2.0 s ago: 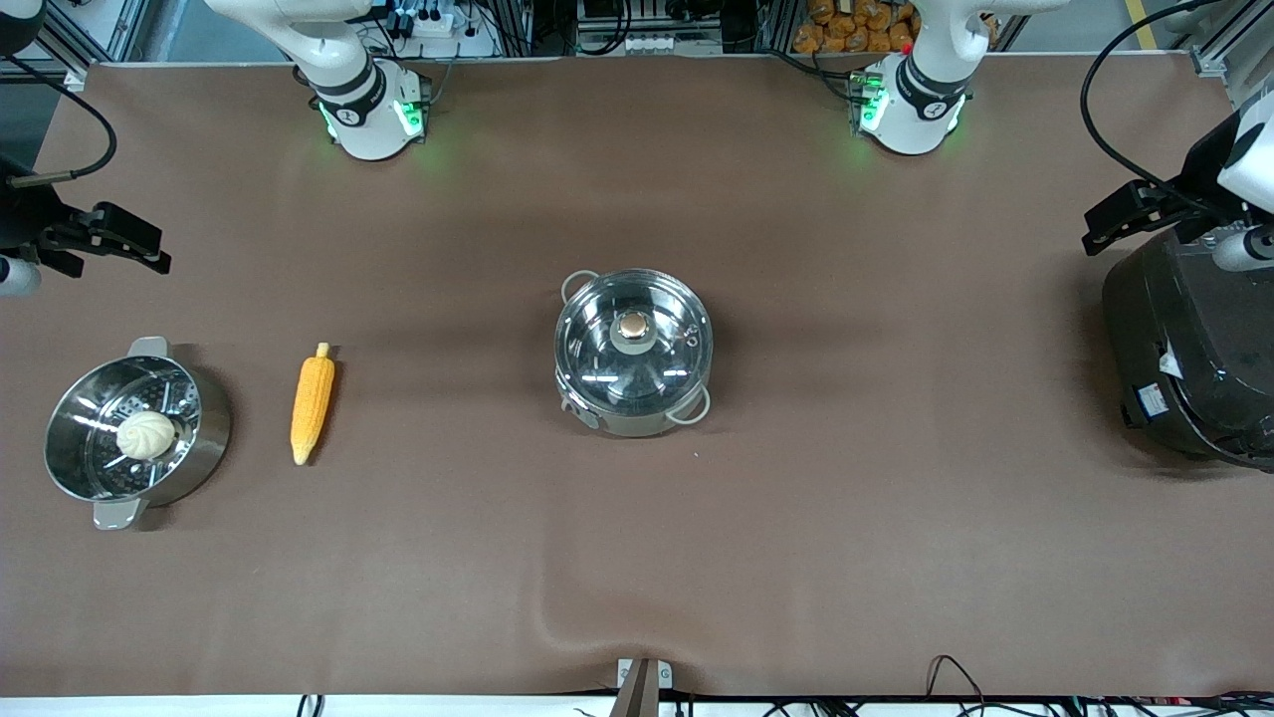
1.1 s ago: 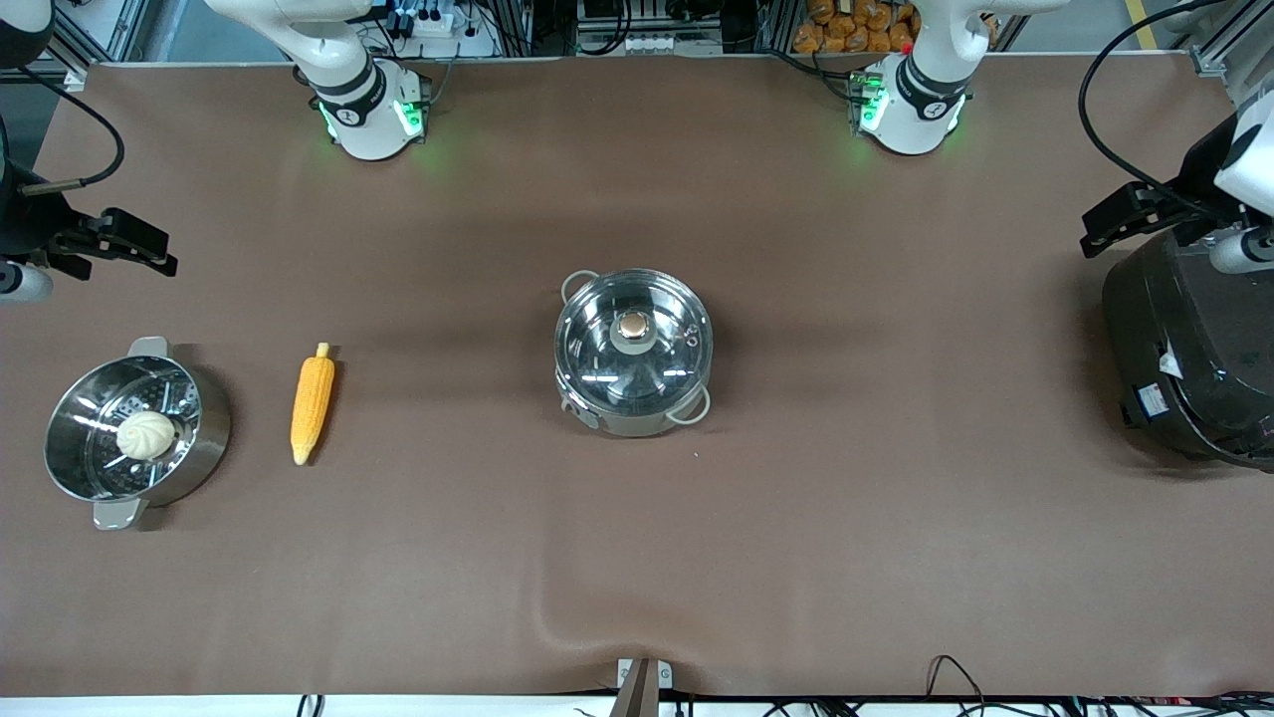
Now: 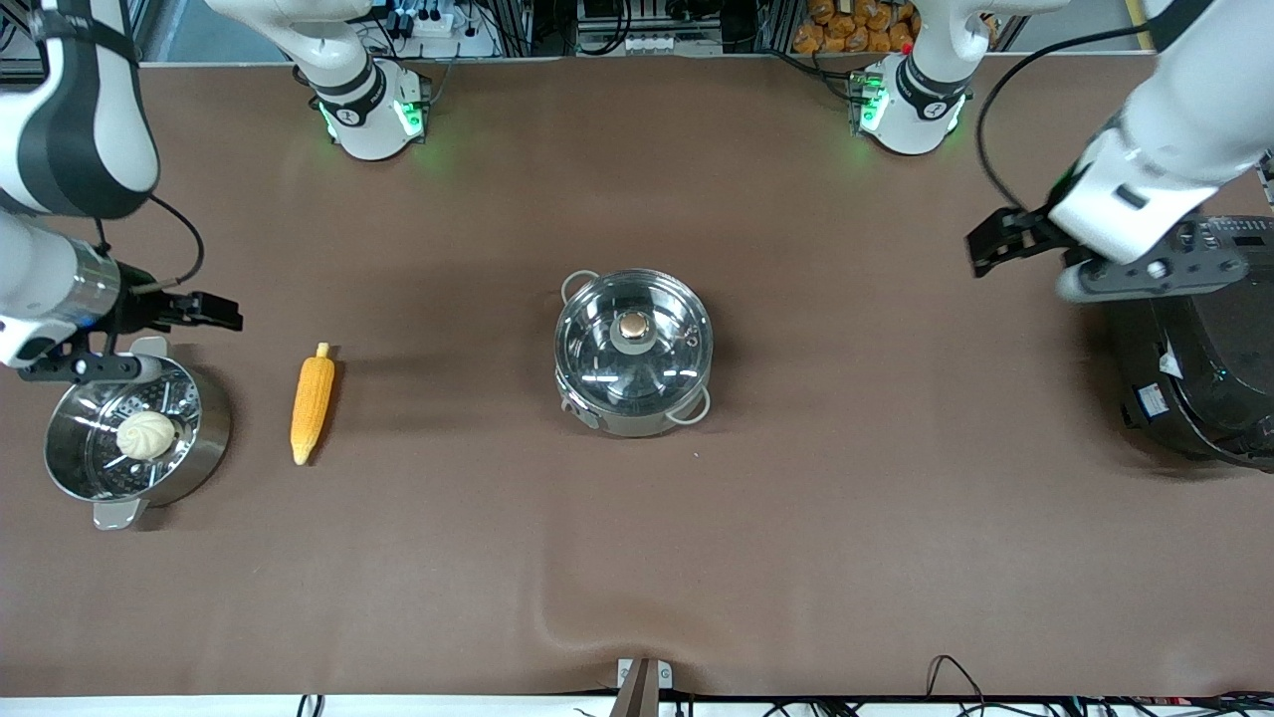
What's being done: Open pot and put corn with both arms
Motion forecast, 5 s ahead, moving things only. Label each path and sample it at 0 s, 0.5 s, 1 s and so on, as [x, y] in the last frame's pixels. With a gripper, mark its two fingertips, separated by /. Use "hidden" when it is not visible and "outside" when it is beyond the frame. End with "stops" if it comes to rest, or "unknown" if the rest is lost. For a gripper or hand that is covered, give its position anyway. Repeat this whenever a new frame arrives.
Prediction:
yellow corn cob: [313, 404] [313, 404] [313, 404] [313, 404] [313, 404] [306, 403] [293, 402] [281, 400] [300, 391] [469, 356] [595, 349]
glass pot lid with knob: [633, 341] [633, 341] [633, 341] [633, 341] [633, 341] [633, 341] [633, 341] [634, 341] [647, 341] [807, 337] [972, 379]
robot's left gripper: [983, 269]/[1065, 263] [826, 299]/[901, 287] [714, 320]/[781, 304] [657, 330]/[719, 320] [627, 311]/[684, 301] [605, 330]/[658, 321] [613, 334]/[652, 326] [615, 332]/[645, 326] [622, 330]/[655, 322] [778, 322]/[815, 310] [983, 375]/[1020, 369]
robot's right gripper: [170, 324]/[236, 322] [214, 375]/[274, 374] [252, 397]/[307, 395] [258, 395]/[311, 393] [278, 393]/[326, 391] [286, 393]/[331, 391] [302, 395]/[326, 392] [268, 389]/[289, 382] [276, 382]/[297, 367] [434, 351]/[452, 332] [566, 339]/[581, 320]

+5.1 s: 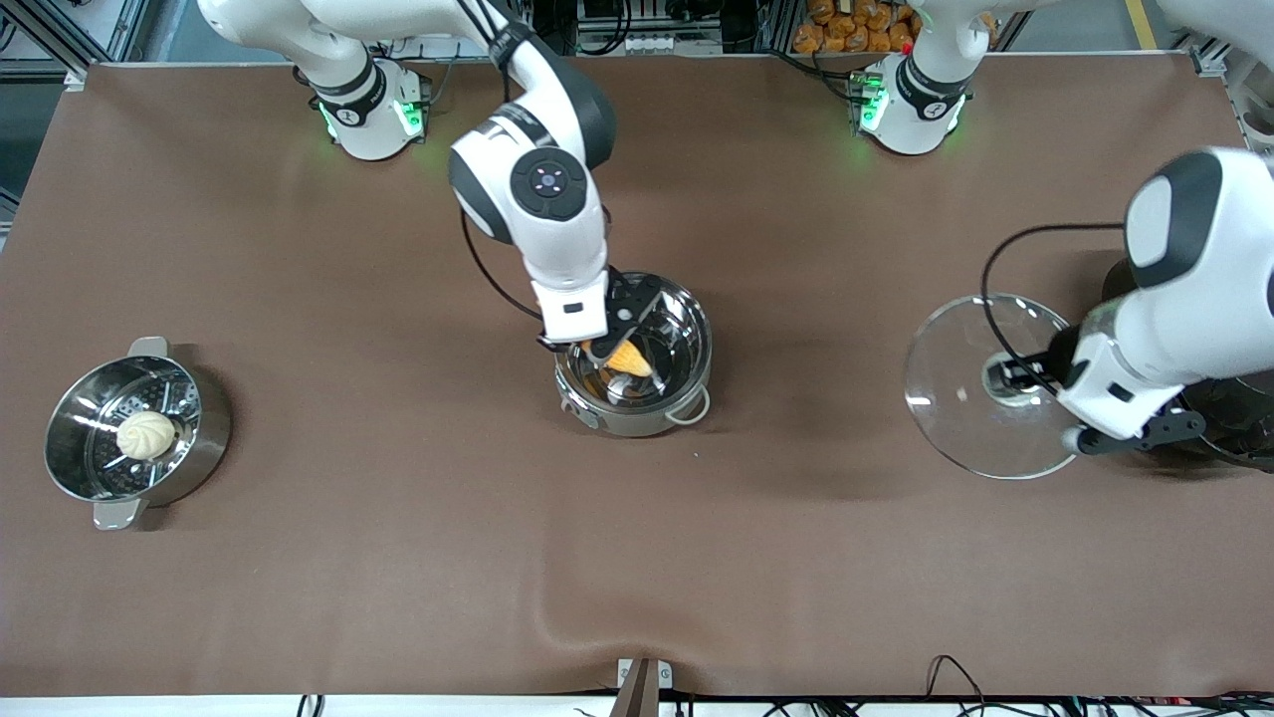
yellow corn cob: [613, 349] [641, 337] [641, 350] stops
glass pot lid with knob: [997, 386] [976, 398] [960, 394] [941, 392] [924, 390] stops
robot's left gripper: [995, 383]/[1031, 376] [972, 396]/[1002, 391] [955, 390]/[983, 385] [937, 386]/[964, 381] [916, 383]/[943, 379] [912, 383]/[941, 380] [900, 394]/[952, 389] [962, 384]/[1024, 377] [1023, 351]/[1096, 342] [1043, 333]/[1120, 324] [1041, 333]/[1118, 324]
robot's right gripper: [577, 342]/[592, 324] [615, 333]/[629, 317] [603, 349]/[638, 315] [512, 378]/[566, 344] [354, 412]/[422, 392] [228, 392]/[302, 383] [130, 307]/[206, 300] [90, 263]/[167, 259] [80, 241]/[160, 240] [60, 241]/[143, 238] [62, 235]/[144, 236]

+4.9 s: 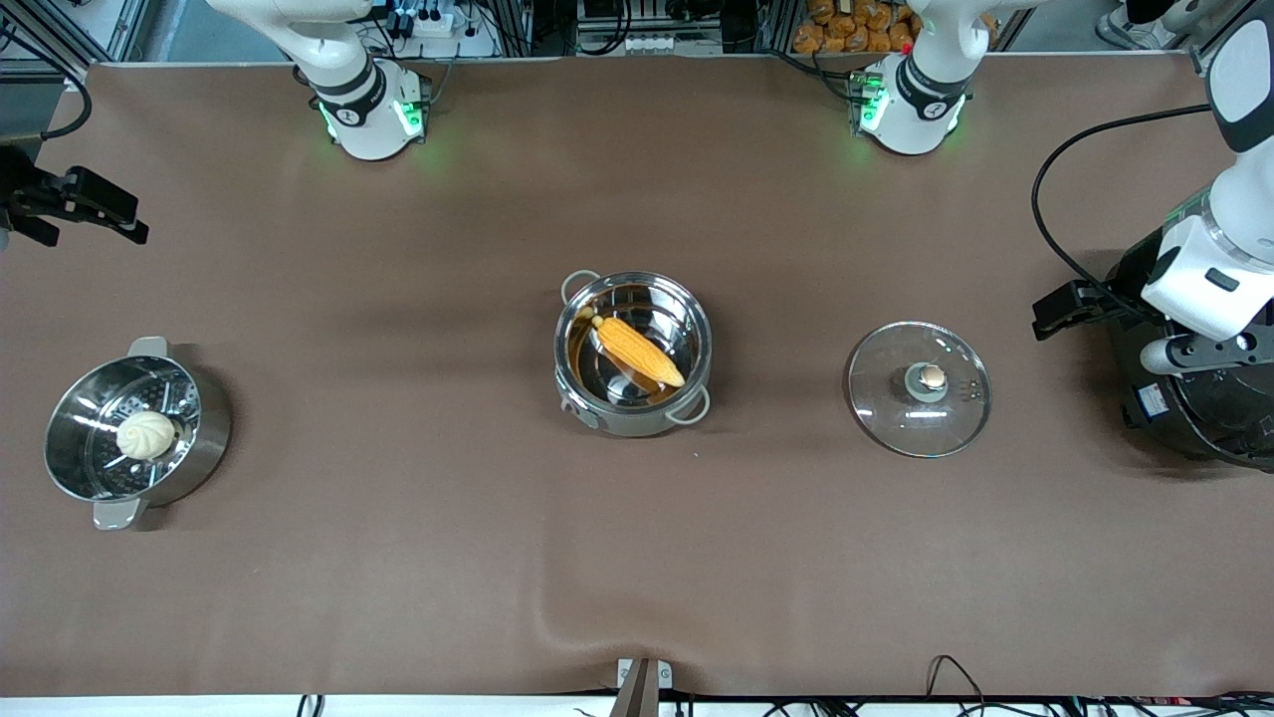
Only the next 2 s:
robot's left gripper: [1041, 333]/[1118, 324] [1042, 328]/[1119, 318] [1045, 326]/[1122, 316] [1045, 324]/[1122, 315] [1056, 309]/[1137, 303]

